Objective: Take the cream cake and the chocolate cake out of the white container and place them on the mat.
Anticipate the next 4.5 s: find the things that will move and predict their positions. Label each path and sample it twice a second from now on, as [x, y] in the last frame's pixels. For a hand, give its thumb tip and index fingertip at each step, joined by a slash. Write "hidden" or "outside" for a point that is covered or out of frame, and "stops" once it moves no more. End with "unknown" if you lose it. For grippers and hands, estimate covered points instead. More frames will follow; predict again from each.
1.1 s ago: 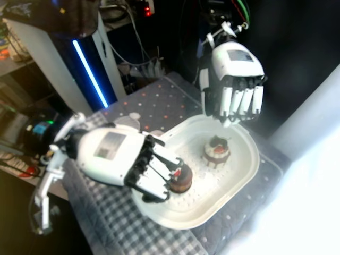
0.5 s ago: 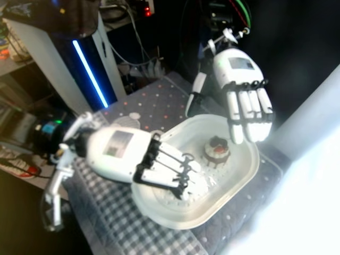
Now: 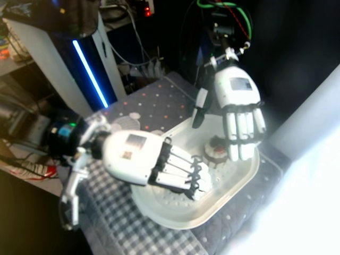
cream cake with strawberry: [217, 152] [216, 152] [215, 150] [212, 143] [209, 125] [191, 98] [166, 95] [148, 97] [133, 100] [117, 103]
brown chocolate cake: [179, 177] hidden hidden hidden [165, 154] [139, 137] [111, 140] [105, 140] [109, 136] [113, 132]
left robot hand: [167, 152]/[208, 172] [172, 159]/[211, 182] [172, 167]/[195, 178] [169, 165]/[188, 173] [156, 145]/[177, 149] [129, 128]/[147, 130] [103, 130]/[118, 137] [96, 127]/[109, 139] [97, 118]/[110, 137] [98, 110]/[110, 135]
right robot hand: [195, 126]/[234, 160] [195, 133]/[229, 167] [208, 138]/[226, 169] [207, 132]/[222, 155] [204, 115]/[216, 134] [187, 88]/[195, 108] [164, 83]/[170, 102] [153, 83]/[163, 104] [147, 82]/[165, 108] [141, 81]/[166, 111]

